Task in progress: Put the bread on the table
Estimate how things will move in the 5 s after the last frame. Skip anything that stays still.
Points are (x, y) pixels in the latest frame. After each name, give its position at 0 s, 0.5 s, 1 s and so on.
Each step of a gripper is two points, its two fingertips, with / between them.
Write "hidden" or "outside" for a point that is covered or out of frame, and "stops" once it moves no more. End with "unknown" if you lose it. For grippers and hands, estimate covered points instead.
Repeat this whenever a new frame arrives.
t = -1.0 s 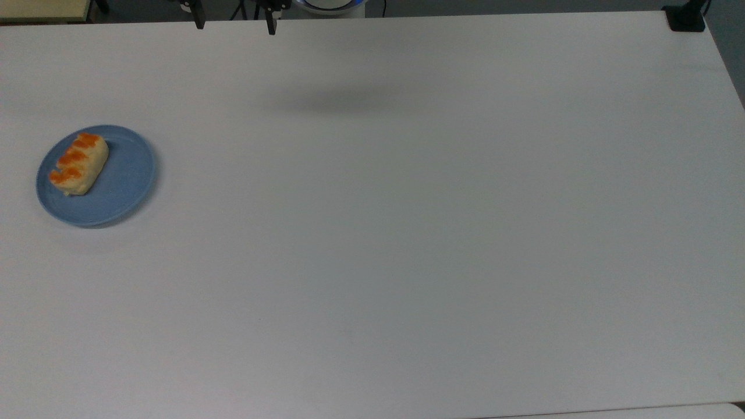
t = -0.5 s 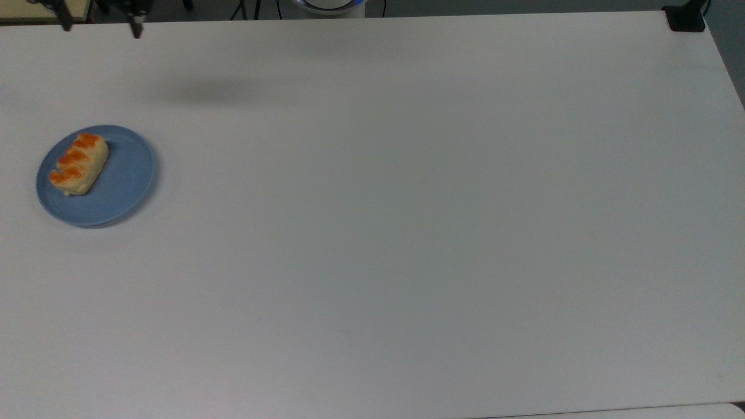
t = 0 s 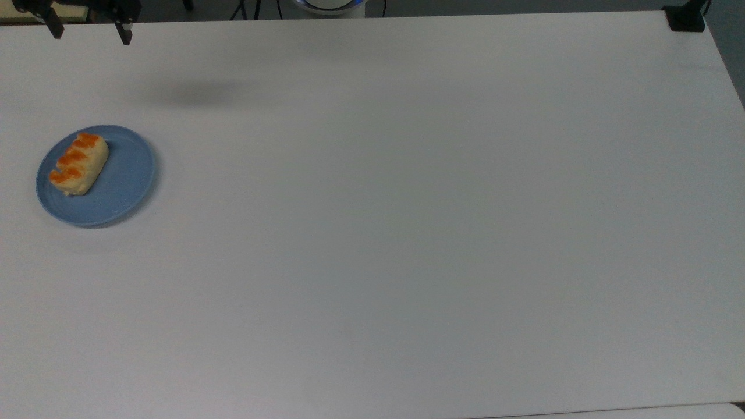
golden bread loaf: (79, 164) (79, 164) (79, 164) (79, 164) (79, 164) (73, 167) (150, 110) (283, 107) (366, 150) (383, 182) (380, 185)
gripper: (60, 29)/(125, 37) (46, 44)/(106, 55) (45, 97)/(98, 114) (51, 128)/(101, 146) (61, 141)/(109, 158) (77, 155)/(99, 163) (138, 98)/(148, 100) (294, 81)/(305, 79) (373, 151)/(383, 149) (383, 183)/(395, 180) (361, 188)/(404, 182)

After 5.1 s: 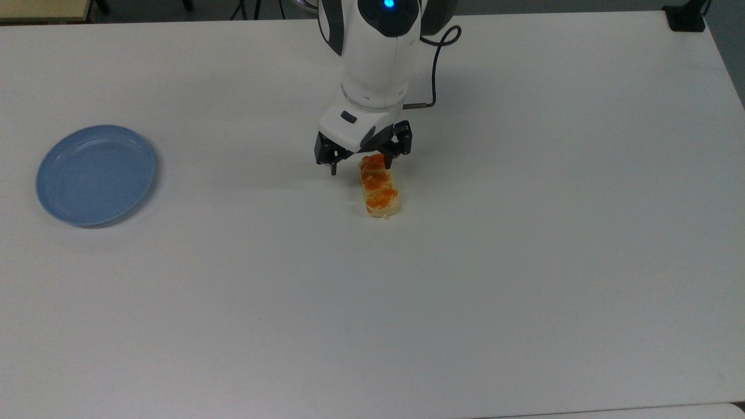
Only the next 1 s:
gripper: (347, 181)/(399, 176) (261, 80)/(326, 89) outside/(261, 6)

